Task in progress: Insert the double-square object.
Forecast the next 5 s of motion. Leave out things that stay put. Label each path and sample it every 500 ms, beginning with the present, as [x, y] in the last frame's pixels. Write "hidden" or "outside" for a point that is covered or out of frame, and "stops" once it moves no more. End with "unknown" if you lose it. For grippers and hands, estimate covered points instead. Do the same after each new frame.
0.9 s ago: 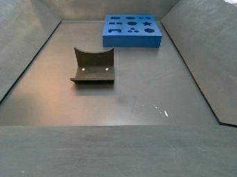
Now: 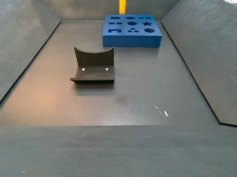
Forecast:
yellow double-square peg: [123, 6] [120, 11] [121, 12] [119, 11] [117, 10] [115, 9] [115, 9] [114, 11] [114, 11] [116, 11] [117, 11]

